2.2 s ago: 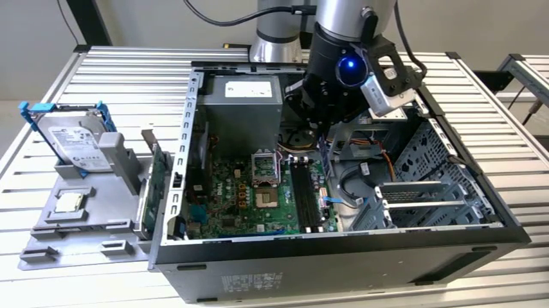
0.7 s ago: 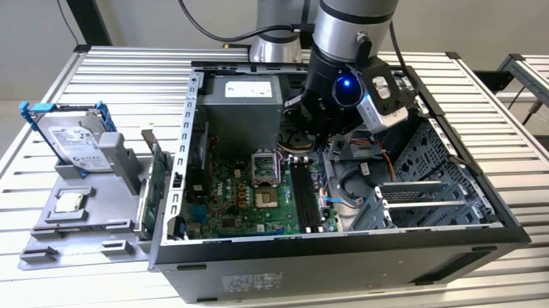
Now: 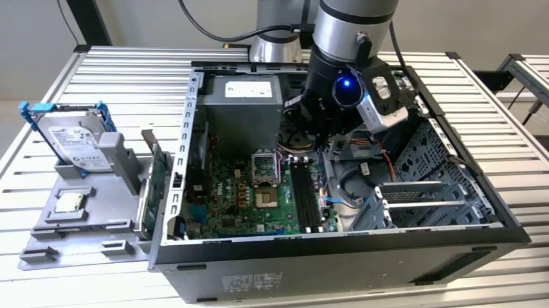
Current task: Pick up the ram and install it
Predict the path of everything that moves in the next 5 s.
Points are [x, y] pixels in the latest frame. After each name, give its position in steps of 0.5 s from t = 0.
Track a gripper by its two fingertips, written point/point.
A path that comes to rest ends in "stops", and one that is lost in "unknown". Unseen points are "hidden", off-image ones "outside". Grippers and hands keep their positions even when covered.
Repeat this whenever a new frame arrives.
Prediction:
RAM stick: [322, 166] [322, 168] [320, 171] [319, 174] [318, 176] [318, 179] [317, 181] [317, 183] [317, 185] stops
gripper: [318, 150]/[318, 150] [318, 151]/[318, 151] [317, 155]/[317, 155] [316, 158]/[316, 158] [315, 161]/[315, 161] [315, 164]/[315, 164] [315, 167]/[315, 167] [315, 171]/[315, 171] [315, 173]/[315, 173] stops

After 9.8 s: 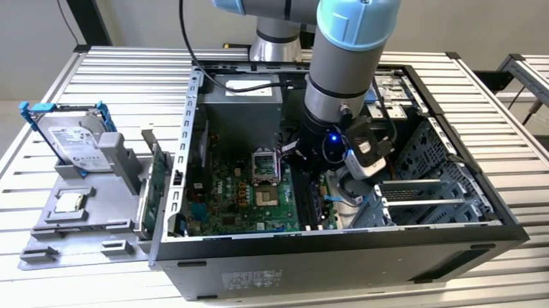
gripper: [312, 181]/[312, 181] [312, 183]/[312, 183] [317, 182]/[307, 182] [336, 177]/[290, 180] [339, 170]/[292, 173] [341, 166]/[292, 169] [316, 171]/[316, 171] stops

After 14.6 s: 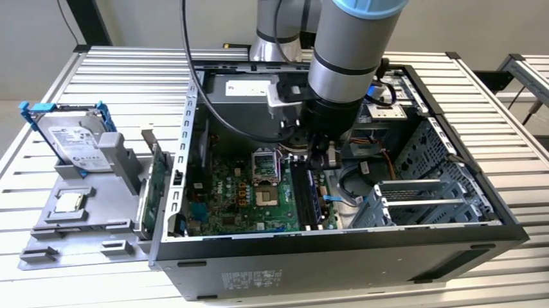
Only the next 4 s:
gripper: [312, 169]/[312, 169] [314, 169]/[314, 169] [316, 173]/[316, 173] [317, 178]/[317, 178] [317, 180]/[317, 180] [316, 182]/[316, 182] [315, 183]/[315, 183] [318, 176]/[318, 176] [320, 169]/[320, 169]

